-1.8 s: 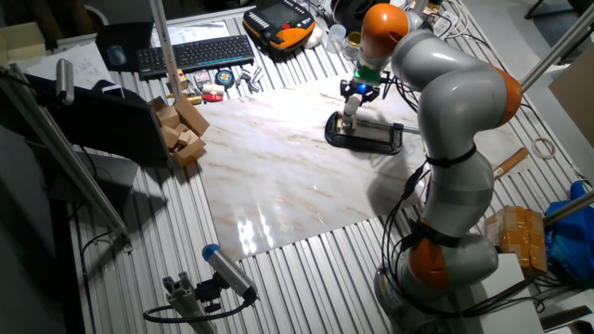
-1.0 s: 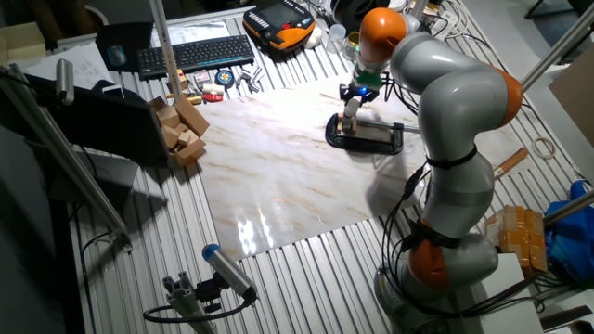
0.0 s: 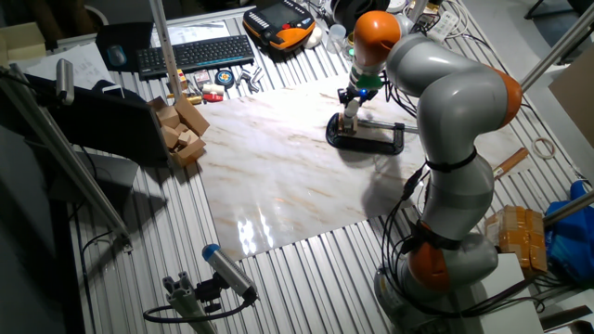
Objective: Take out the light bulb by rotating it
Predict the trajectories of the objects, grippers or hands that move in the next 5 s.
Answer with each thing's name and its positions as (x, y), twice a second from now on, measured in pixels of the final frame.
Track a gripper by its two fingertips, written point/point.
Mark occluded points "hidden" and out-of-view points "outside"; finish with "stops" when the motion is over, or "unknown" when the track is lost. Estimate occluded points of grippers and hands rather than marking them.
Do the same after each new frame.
gripper: (345, 106)/(357, 105) (345, 107)/(356, 104) (345, 108)/(356, 104) (346, 109)/(355, 103) (346, 109)/(354, 102) (346, 109)/(354, 102) (346, 110)/(354, 102) (344, 110)/(355, 101) (343, 101)/(357, 92) (345, 96)/(359, 91) (348, 96)/(355, 95)

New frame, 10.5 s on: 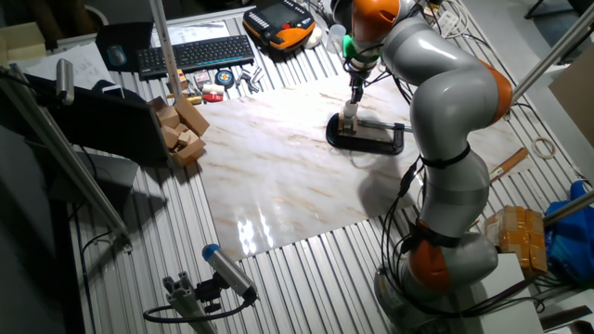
gripper: (351, 87)/(352, 103) (353, 88)/(350, 102) (354, 88)/(349, 102) (355, 89)/(347, 102) (355, 93)/(345, 104) (355, 96)/(345, 108) (355, 99)/(345, 110) (356, 100)/(345, 111) stops

